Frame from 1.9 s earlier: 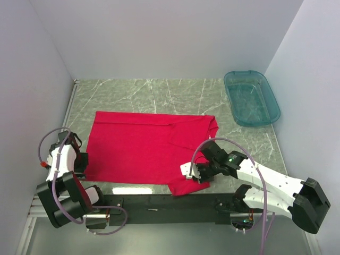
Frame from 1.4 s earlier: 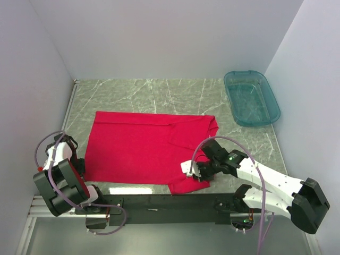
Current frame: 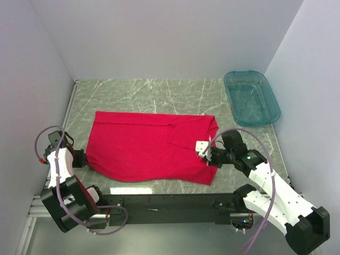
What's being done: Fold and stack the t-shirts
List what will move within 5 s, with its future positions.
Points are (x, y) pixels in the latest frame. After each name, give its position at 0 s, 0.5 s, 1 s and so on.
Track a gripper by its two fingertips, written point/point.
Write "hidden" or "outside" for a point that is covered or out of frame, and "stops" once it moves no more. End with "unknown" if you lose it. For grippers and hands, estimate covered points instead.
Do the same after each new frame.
red t-shirt: (152, 147) (152, 144) (152, 143) (153, 141) stops
robot's left gripper: (86, 163)/(86, 162) (86, 160)/(86, 159) (87, 158)/(87, 157) (88, 154)/(88, 153) (89, 151)/(89, 151) (89, 147)/(89, 147) (90, 145)/(90, 145) (86, 149)/(86, 149) (83, 155)/(83, 155) (82, 155)/(82, 155) (87, 151)/(87, 151)
robot's right gripper: (202, 160)/(202, 160) (205, 150)/(205, 150) (206, 146)/(206, 146) (208, 142)/(208, 142) (209, 140)/(209, 140) (210, 138)/(210, 138) (209, 135)/(209, 135) stops

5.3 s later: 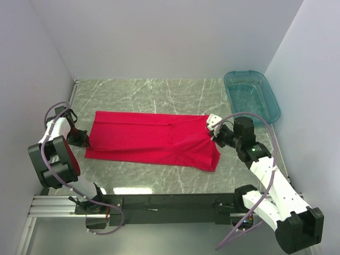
robot's left gripper: (88, 146)/(88, 146) (89, 143)/(89, 143) (91, 139)/(91, 139) (91, 139)/(91, 139) (91, 139)/(91, 139) (90, 138)/(91, 138) (90, 138)/(91, 138) (91, 139)/(91, 138) (91, 139)/(91, 138) (91, 134)/(95, 126) (91, 126)/(97, 116)
robot's right gripper: (209, 133)/(209, 133) (209, 131)/(209, 131) (209, 131)/(209, 131) (209, 130)/(209, 130) (209, 128)/(209, 128) (207, 121)/(207, 121) (203, 117)/(203, 117) (201, 114)/(201, 114) stops

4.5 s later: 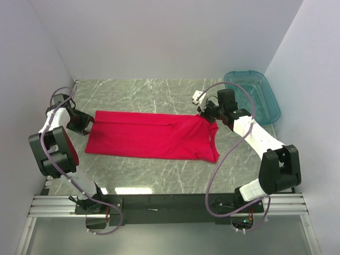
robot's left gripper: (91, 132)/(95, 124) (91, 127)/(98, 117) (93, 131)/(101, 121) (95, 132)/(103, 122) (97, 132)/(106, 123) (103, 136)/(113, 129) (104, 137)/(114, 129) stops
robot's right gripper: (200, 115)/(200, 115) (199, 113)/(199, 113) (198, 111)/(198, 111) (198, 114)/(201, 108) (192, 117)/(196, 110) (182, 123)/(187, 120) (182, 124)/(187, 122) (184, 123)/(184, 123) (176, 117)/(177, 117) (181, 117)/(187, 113) (191, 116)/(196, 114)

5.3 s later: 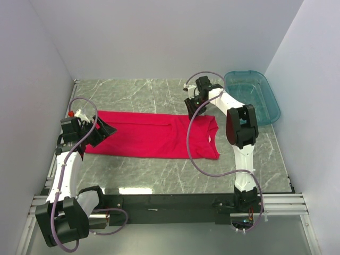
red t-shirt: (152, 135) (152, 135) (152, 135) (152, 135) (152, 135) (152, 135) (152, 135) (152, 135) (153, 135) (156, 136) (161, 138)
robot's left gripper: (106, 137)/(116, 130) (106, 137)/(116, 130) (106, 137)/(116, 130) (106, 137)/(116, 130) (106, 137)/(116, 130) (106, 136)/(115, 129) (102, 142)/(112, 133) (101, 143)/(111, 134) (101, 143)/(111, 134) (101, 143)/(111, 134) (118, 124)/(130, 120)
robot's right gripper: (189, 119)/(193, 117) (192, 118)/(192, 118) (195, 116)/(195, 116) (196, 114)/(196, 114) (197, 114)/(198, 114) (204, 125)/(210, 118) (214, 156)/(219, 151) (213, 156)/(215, 154) (219, 156)/(219, 156) (222, 156)/(222, 156) (233, 160)/(241, 155)

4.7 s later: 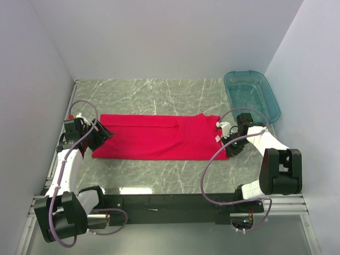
red t-shirt: (159, 137) (164, 139) (164, 139) (164, 139) (164, 139) (151, 132) (140, 126) (140, 126) (144, 129) (153, 139) (159, 146)
robot's left gripper: (104, 142)/(113, 134) (147, 107)/(158, 111) (178, 112)/(184, 120) (183, 115)/(188, 122) (186, 120)/(187, 122) (171, 108)/(171, 108) (129, 94)/(142, 92) (59, 121)/(75, 107) (63, 130)/(81, 117) (69, 128)/(87, 117) (125, 126)/(137, 121)
robot's right gripper: (227, 157)/(227, 157) (230, 154)/(241, 144) (217, 153)/(225, 140) (217, 153)/(225, 139) (217, 152)/(225, 139) (217, 152)/(225, 138) (198, 167)/(197, 150) (133, 172)/(127, 159) (123, 161)/(120, 155) (148, 173)/(148, 173) (193, 180)/(184, 164)

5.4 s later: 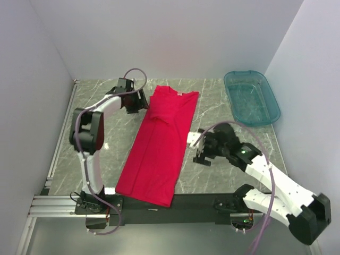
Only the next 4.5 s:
red t-shirt: (159, 146) (155, 145) (150, 144) (146, 143) stops
robot's left gripper: (139, 112)/(149, 108) (150, 110)/(154, 109) (138, 110)/(138, 110) (116, 110)/(124, 105) (119, 101)/(122, 98) (123, 101)/(123, 101) (124, 100)/(124, 100) (123, 99)/(124, 99) (120, 96)/(122, 95) (119, 103)/(123, 101)
robot's right gripper: (195, 158)/(199, 140) (201, 145)/(210, 129) (202, 144)/(211, 129) (201, 145)/(210, 131) stops

